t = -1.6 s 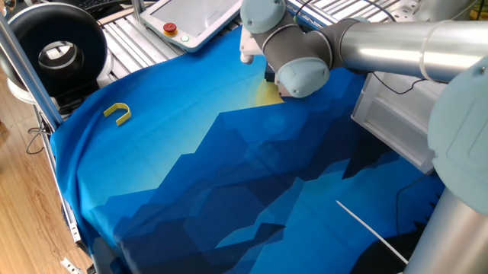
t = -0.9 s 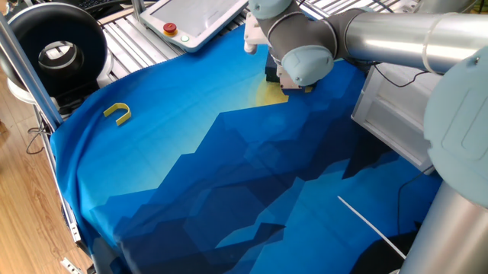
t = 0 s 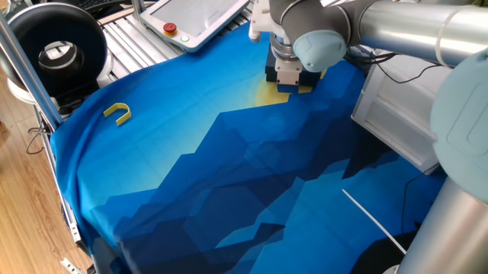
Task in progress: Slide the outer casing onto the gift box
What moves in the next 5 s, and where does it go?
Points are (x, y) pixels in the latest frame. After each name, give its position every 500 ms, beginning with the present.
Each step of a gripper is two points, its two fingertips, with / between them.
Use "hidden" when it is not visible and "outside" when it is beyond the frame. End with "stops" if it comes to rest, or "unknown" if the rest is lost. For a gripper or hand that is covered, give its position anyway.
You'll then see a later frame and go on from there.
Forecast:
gripper: (291, 89)/(294, 63) (291, 84)/(293, 58) (292, 82)/(294, 55) (293, 80)/(294, 53) (292, 83)/(294, 56) (288, 92)/(290, 66) (289, 89)/(291, 64) (292, 84)/(292, 58) (293, 80)/(293, 54) stops

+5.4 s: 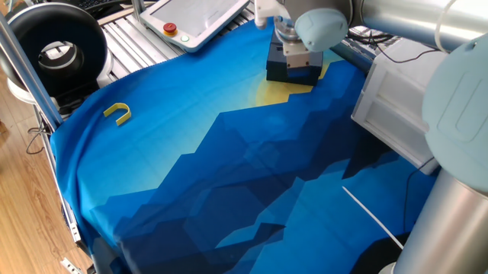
gripper: (298, 73)/(296, 47) (298, 62)/(293, 36) (295, 59)/(289, 33) (294, 60)/(287, 35) (293, 62)/(287, 37) (293, 62)/(287, 37) (295, 60)/(290, 35) (282, 82)/(285, 60) (260, 88)/(277, 70) (233, 88)/(252, 72) (225, 90)/(246, 76)

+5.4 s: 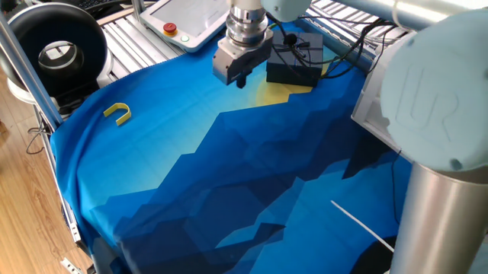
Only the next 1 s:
gripper: (231, 91)/(253, 77) (250, 88)/(271, 72) (258, 91)/(278, 76)

